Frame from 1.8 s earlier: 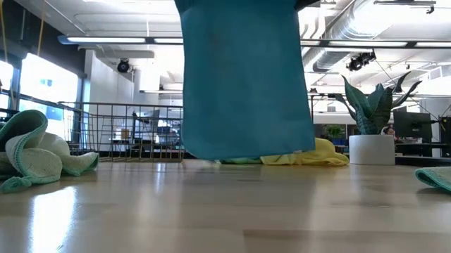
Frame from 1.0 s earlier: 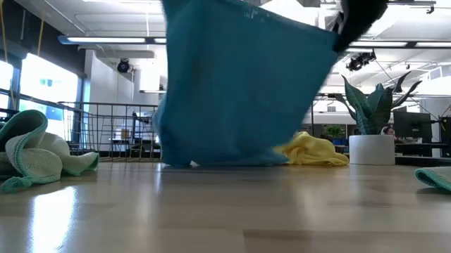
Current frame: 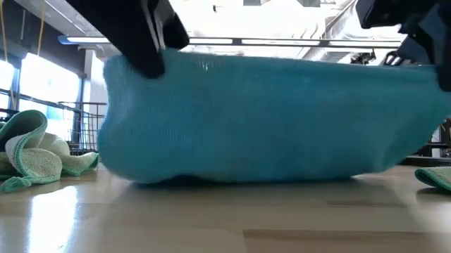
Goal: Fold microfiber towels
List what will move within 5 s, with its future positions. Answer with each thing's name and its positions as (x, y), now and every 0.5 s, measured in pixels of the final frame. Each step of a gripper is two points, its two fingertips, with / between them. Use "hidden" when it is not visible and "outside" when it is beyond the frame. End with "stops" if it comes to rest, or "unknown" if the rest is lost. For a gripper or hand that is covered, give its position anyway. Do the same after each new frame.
blue microfiber towel: (266, 117) (261, 123) (257, 141) (249, 148) (244, 149) (241, 154) (242, 165) (244, 167) (244, 167) (243, 168) (241, 170)
robot's left gripper: (138, 55)/(138, 55) (90, 8)/(90, 8) (149, 109)/(149, 109) (176, 112)/(176, 112) (170, 116)/(170, 116) (171, 115)/(171, 115) (175, 106)/(174, 111) (170, 125)/(170, 128) (158, 162)/(158, 164) (175, 157)/(176, 155) (187, 148)/(188, 148)
robot's right gripper: outside outside (383, 116)/(383, 116) (329, 127)/(329, 127) (314, 141)/(314, 141) (311, 141)/(310, 140) (317, 143)/(314, 140) (325, 140)/(321, 140) (314, 142)/(313, 141) (329, 171)/(327, 163) (332, 124)/(332, 120)

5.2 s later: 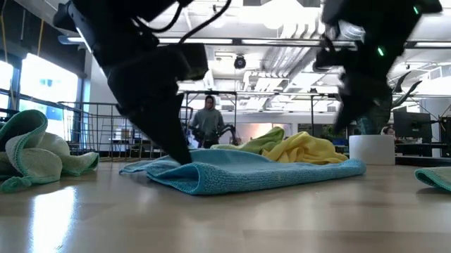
blue microfiber towel: (241, 171) (239, 171) (238, 171) (238, 171) (238, 171) (238, 171) (243, 170) (254, 170) (266, 169) (292, 157) (291, 158)
robot's left gripper: (182, 155)/(183, 155) (172, 164)/(174, 164) (171, 164)/(173, 164) (170, 164)/(172, 165) (170, 164)/(172, 165) (171, 164)/(172, 165) (171, 164)/(172, 165) (173, 161)/(174, 161) (191, 136)/(193, 134) (179, 135)/(179, 133) (154, 132)/(152, 129)
robot's right gripper: (339, 137)/(339, 132) (324, 153)/(328, 156) (313, 149)/(319, 156) (308, 143)/(314, 152) (308, 156)/(321, 168) (301, 162)/(313, 176) (305, 166)/(310, 173) (308, 171)/(308, 171) (322, 164)/(322, 164) (316, 129)/(316, 129) (283, 126)/(283, 126)

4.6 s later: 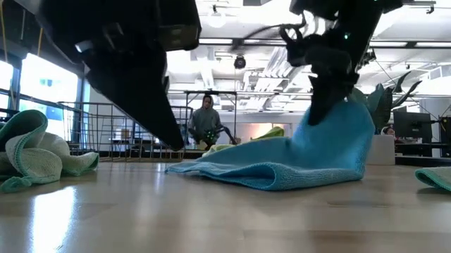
blue microfiber towel: (296, 155) (290, 159) (286, 162) (290, 160) (290, 160) (289, 157) (267, 153) (250, 155) (237, 159) (238, 159) (244, 160)
robot's left gripper: (176, 134)/(175, 133) (149, 131)/(146, 128) (205, 103)/(208, 103) (265, 125)/(269, 126) (256, 157)/(260, 159) (267, 113)/(271, 112) (184, 83)/(184, 80) (166, 78)/(167, 75) (159, 121)/(160, 121) (180, 163)/(183, 165) (194, 161)/(197, 163)
robot's right gripper: (311, 124)/(311, 124) (280, 129)/(280, 129) (312, 130)/(312, 130) (316, 127)/(316, 127) (318, 128)/(318, 128) (302, 120)/(302, 120) (262, 91)/(262, 91) (237, 103)/(237, 103) (224, 106)/(224, 106) (224, 118)/(224, 118) (222, 110)/(222, 110)

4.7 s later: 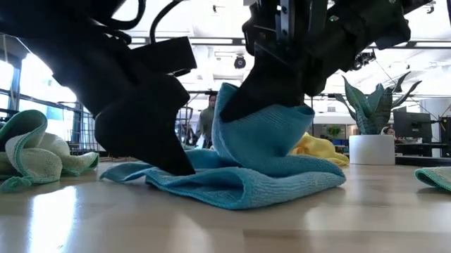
blue microfiber towel: (241, 159) (246, 161) (246, 164) (244, 166) stops
robot's left gripper: (187, 162)/(190, 164) (193, 161)/(196, 163) (198, 156)/(201, 159) (192, 138)/(194, 140) (187, 71)/(188, 68) (192, 63)/(193, 59) (174, 43)/(173, 37) (170, 39)/(168, 32) (161, 34)/(158, 26) stops
robot's right gripper: (223, 116)/(223, 116) (222, 110)/(223, 113) (221, 78)/(224, 110) (226, 113)/(231, 136) (266, 92)/(256, 110) (311, 144)/(286, 130) (281, 148)/(264, 129) (267, 131)/(261, 125) (278, 136)/(262, 123) (275, 143)/(245, 120) (262, 171)/(240, 144)

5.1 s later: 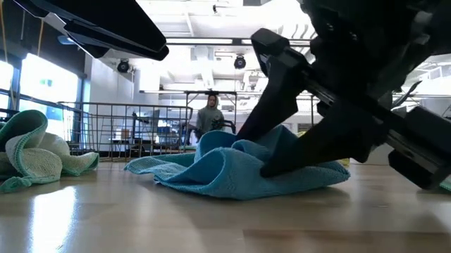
blue microfiber towel: (242, 167) (242, 169) (238, 169) (246, 173) (244, 170) (224, 169) (224, 177) (224, 184) (225, 186) (225, 176) (255, 166)
robot's left gripper: (162, 35)/(159, 27) (163, 38)/(161, 30) (163, 38)/(161, 30) (163, 38)/(161, 31) (163, 38)/(161, 31) (163, 38)/(161, 30) (160, 38)/(157, 30) (163, 37)/(161, 28) (171, 41)/(169, 34) (191, 56)/(191, 51) (232, 77)/(234, 75)
robot's right gripper: (260, 170)/(238, 144) (266, 150)/(241, 129) (249, 187)/(232, 166) (247, 168)/(247, 167) (210, 124)/(210, 124) (204, 118)/(200, 128) (265, 71)/(243, 101) (299, 149)/(292, 152) (333, 175)/(325, 174) (298, 185)/(293, 175) (320, 135)/(314, 130)

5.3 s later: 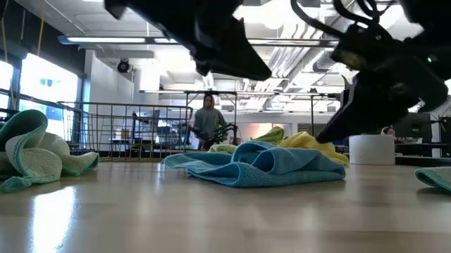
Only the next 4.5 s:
blue microfiber towel: (256, 165) (256, 165) (252, 167) (248, 167) (245, 165) stops
robot's left gripper: (267, 68)/(269, 66) (286, 106)/(289, 105) (278, 148)/(281, 148) (230, 158)/(231, 159) (191, 130)/(191, 130) (270, 107)/(273, 106) (257, 156)/(260, 157) (210, 151)/(210, 151) (157, 148)/(155, 150) (220, 89)/(221, 88)
robot's right gripper: (316, 138)/(315, 138) (305, 165)/(305, 164) (304, 175)/(304, 174) stops

